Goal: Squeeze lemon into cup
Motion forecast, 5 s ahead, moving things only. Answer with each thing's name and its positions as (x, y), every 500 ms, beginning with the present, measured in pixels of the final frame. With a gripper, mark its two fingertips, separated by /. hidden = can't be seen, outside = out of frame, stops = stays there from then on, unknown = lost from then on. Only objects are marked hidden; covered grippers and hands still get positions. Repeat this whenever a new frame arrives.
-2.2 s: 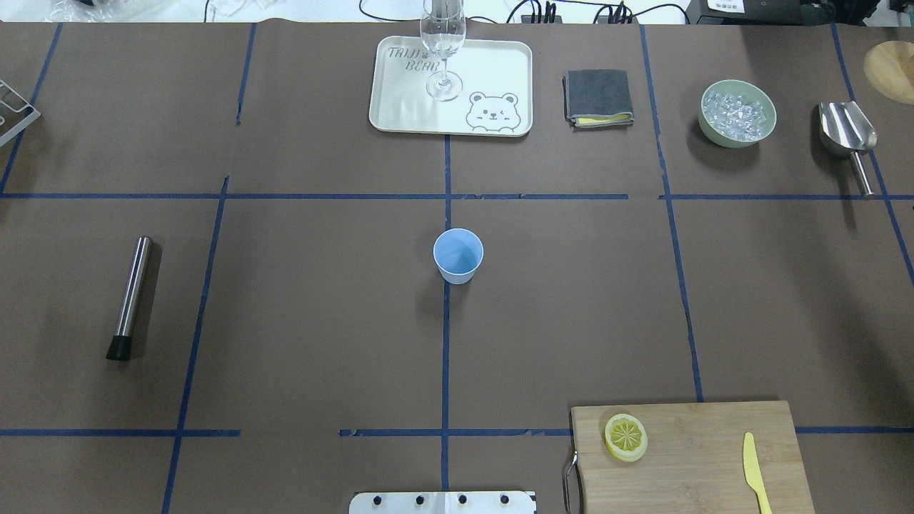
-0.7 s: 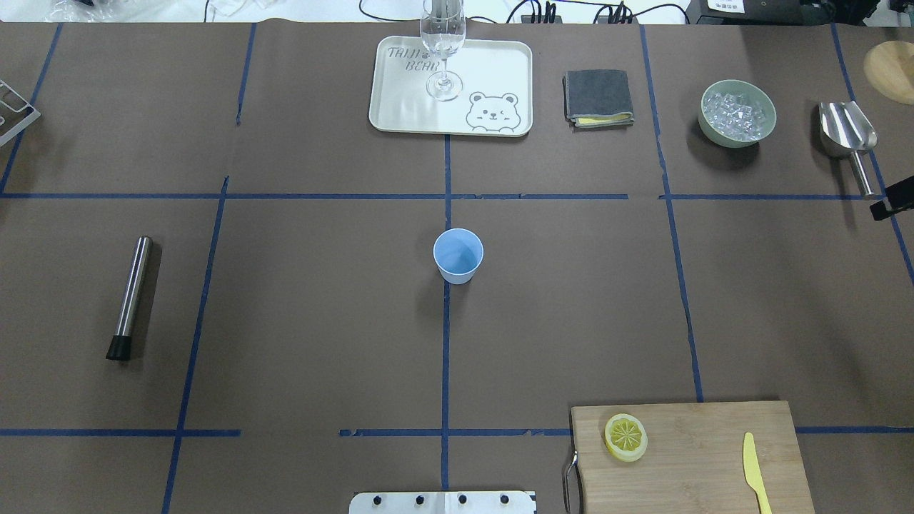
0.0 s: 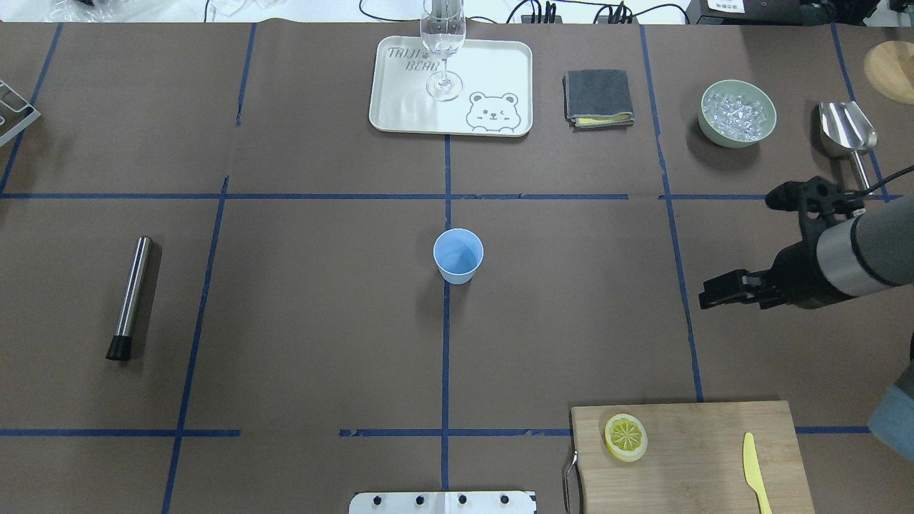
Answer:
lemon slice: (624, 434) (624, 434) (624, 434) (624, 434) (624, 434) (625, 435) (625, 435) (630, 436) (637, 437) (642, 435) (647, 432)
robot's right gripper: (703, 301)/(758, 302) (616, 383)/(672, 384) (590, 404)/(649, 404) (597, 424)/(656, 423) (600, 429)/(656, 428) (606, 430)/(649, 429) (606, 429)/(645, 429) (617, 429)/(647, 429) (624, 429)/(654, 429) (624, 425)/(655, 425) (628, 421)/(659, 422)

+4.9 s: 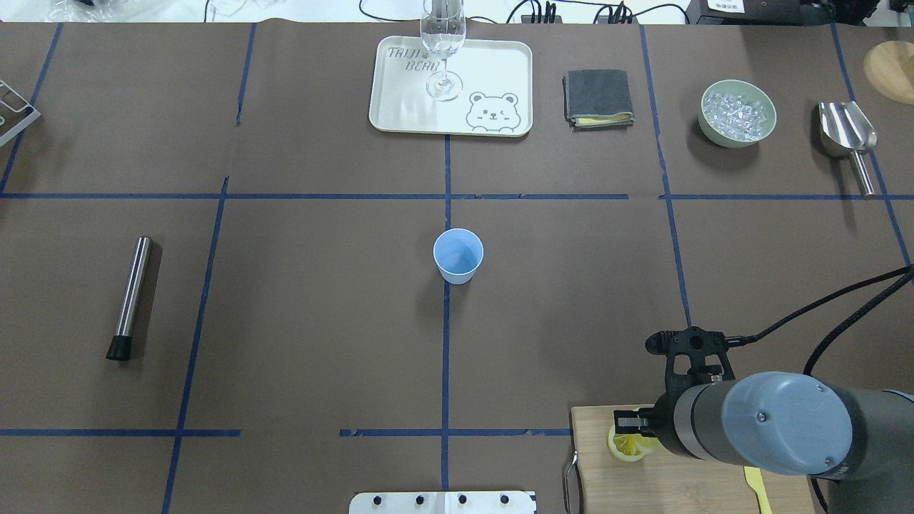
lemon slice: (646, 433) (647, 429) (634, 424) (593, 387) (530, 307) (483, 260) (455, 241) (454, 248) (456, 258) stops
lemon slice: (641, 437) (607, 423) (607, 423) (607, 423) (607, 423) hidden (607, 423) stops
robot's left gripper: outside outside outside outside outside outside outside outside outside outside/(54, 210) (89, 242)/(142, 242)
robot's right gripper: (626, 422)/(658, 422) (629, 416)/(661, 417) (613, 414)/(646, 414) (562, 372)/(596, 374) (512, 296)/(548, 302) (462, 242)/(498, 249) (438, 227)/(474, 235) (437, 230)/(480, 239) (442, 231)/(499, 243) (533, 238)/(591, 247) (591, 240)/(650, 243)

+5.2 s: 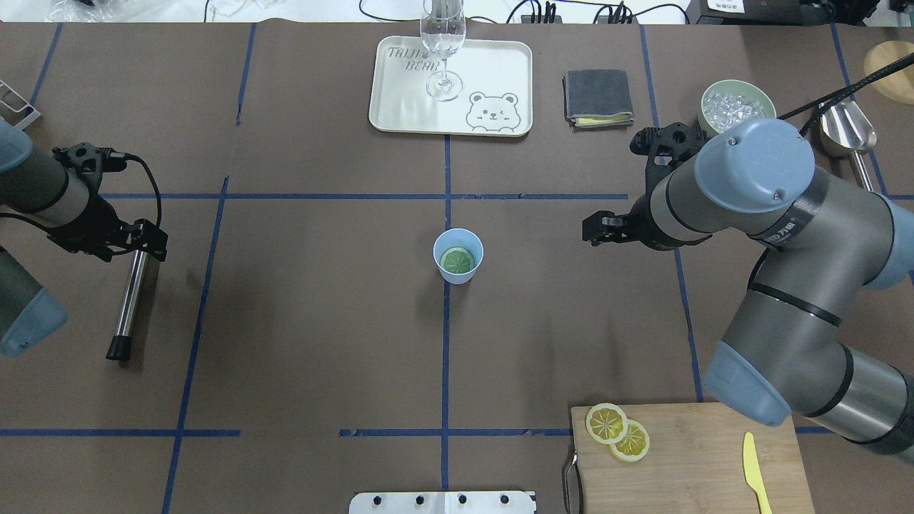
steel muddler with black tip: (130, 300) (134, 300) (138, 296) (177, 251) (268, 212) (359, 172) (432, 146) (443, 168) (451, 181) (455, 197) (458, 213)
robot's left gripper: (112, 257)/(161, 257) (127, 271)/(163, 271) (141, 268)/(157, 268) (175, 215)/(192, 216) (281, 148)/(298, 150) (392, 92)/(413, 95) (420, 117)/(439, 121) (435, 140)/(453, 144) (448, 163)/(467, 168) (451, 181)/(469, 186) (452, 192)/(469, 197)
robot's right gripper: (595, 240)/(654, 243) (596, 240)/(654, 242) (596, 239)/(655, 241) (605, 224)/(664, 228) (624, 209)/(684, 215) (640, 203)/(700, 210) (652, 204)/(712, 212) (729, 202)/(788, 208) (772, 199)/(831, 204) stops

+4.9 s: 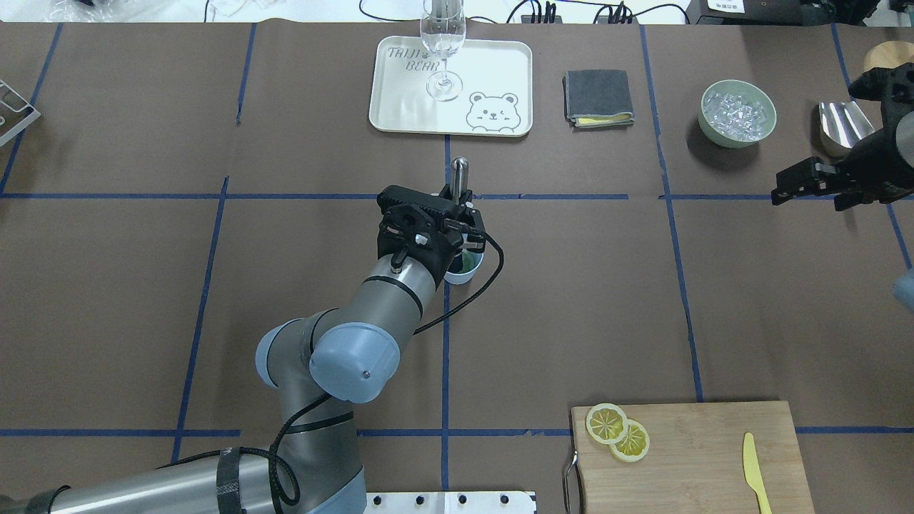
steel muddler with black tip: (458, 211) (465, 206) (467, 175) (368, 160) (227, 160) (125, 242) (100, 268) (94, 279) stops
robot's left gripper: (451, 191)/(468, 196) (459, 187)/(477, 193) (448, 117)/(469, 125) (340, 114)/(358, 122) (208, 138)/(224, 144) (116, 220)/(132, 223) (96, 247)/(112, 248) (95, 251)/(111, 252) (99, 255)/(115, 256) (91, 249)/(128, 251) (39, 196)/(92, 206)
robot's right gripper: (775, 200)/(834, 204) (776, 198)/(835, 203) (777, 196)/(837, 202) (779, 197)/(838, 202) (780, 197)/(839, 203) (783, 199)/(842, 203) (784, 201)/(843, 205) (785, 201)/(844, 206) (784, 201)/(843, 205) (784, 199)/(843, 204) (808, 188)/(868, 190)

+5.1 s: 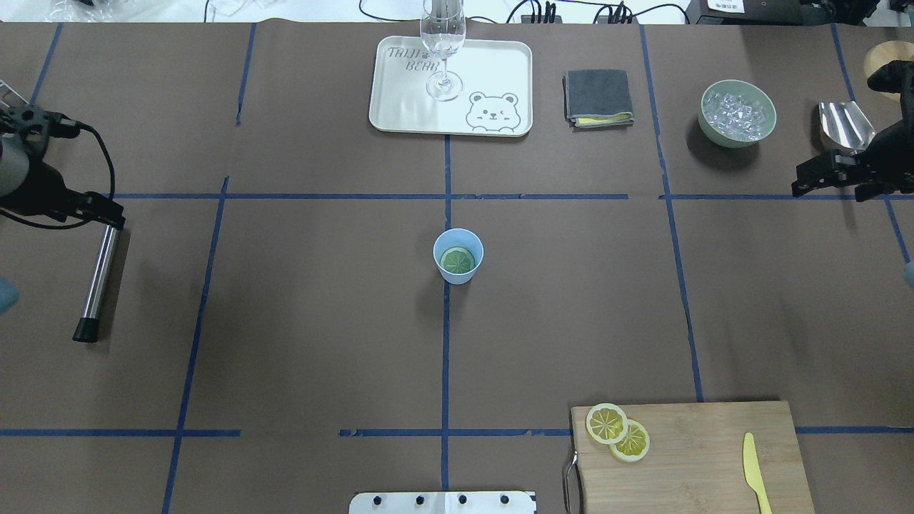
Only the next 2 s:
robot's left gripper: (24, 190)/(77, 202) outside outside outside outside
robot's right gripper: (814, 187)/(874, 188) (892, 174)/outside outside stops

